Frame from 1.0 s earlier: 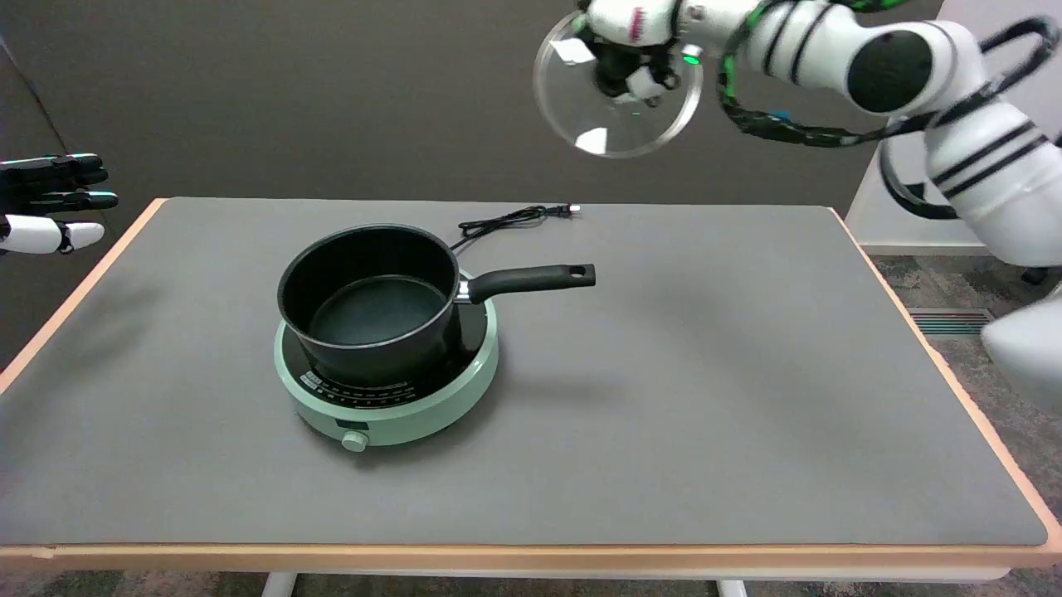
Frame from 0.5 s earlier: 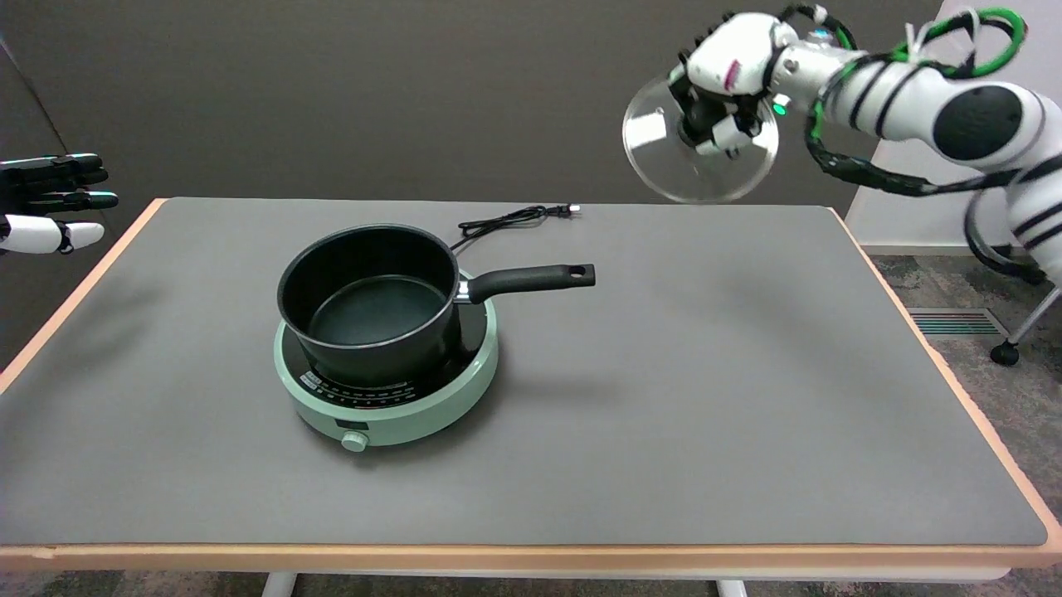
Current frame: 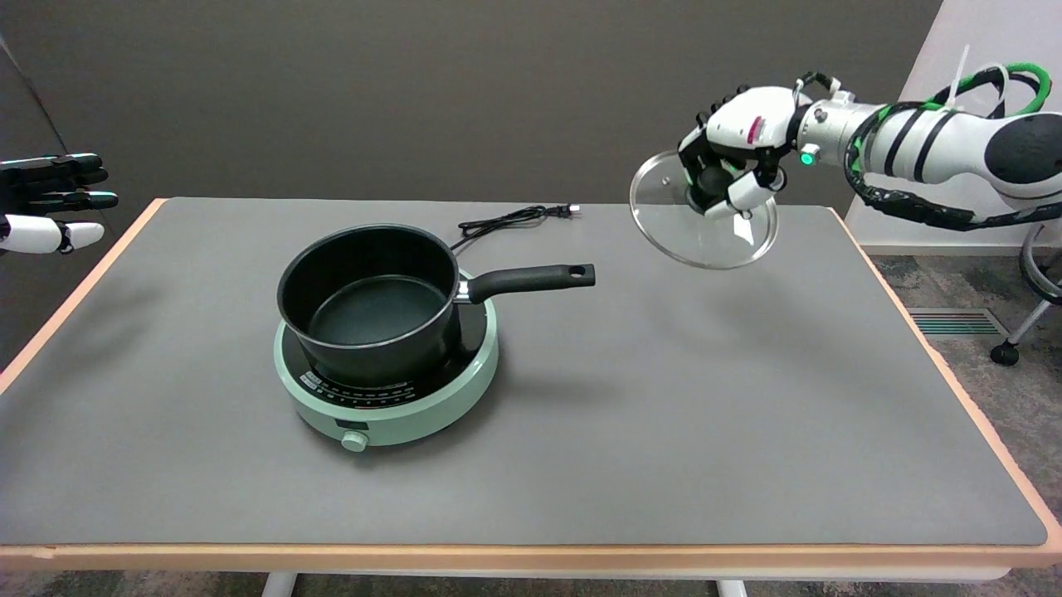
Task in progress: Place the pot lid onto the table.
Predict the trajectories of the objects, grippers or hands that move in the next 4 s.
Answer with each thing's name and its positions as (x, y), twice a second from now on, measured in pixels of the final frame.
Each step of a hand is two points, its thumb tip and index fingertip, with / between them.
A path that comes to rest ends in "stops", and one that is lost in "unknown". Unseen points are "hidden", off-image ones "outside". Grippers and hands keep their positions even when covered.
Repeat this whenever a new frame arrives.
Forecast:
glass pot lid: (704, 209) (699, 257) (697, 275) (690, 280) (686, 282) (681, 284) (673, 280) (664, 272) (664, 272)
right robot hand: (709, 214)/(697, 199) (704, 260)/(692, 247) (700, 275)/(689, 262) (690, 280)/(679, 267) (683, 282)/(674, 268) (675, 283)/(669, 268) (666, 287)/(653, 259) (655, 280)/(631, 228) (647, 251)/(621, 188)

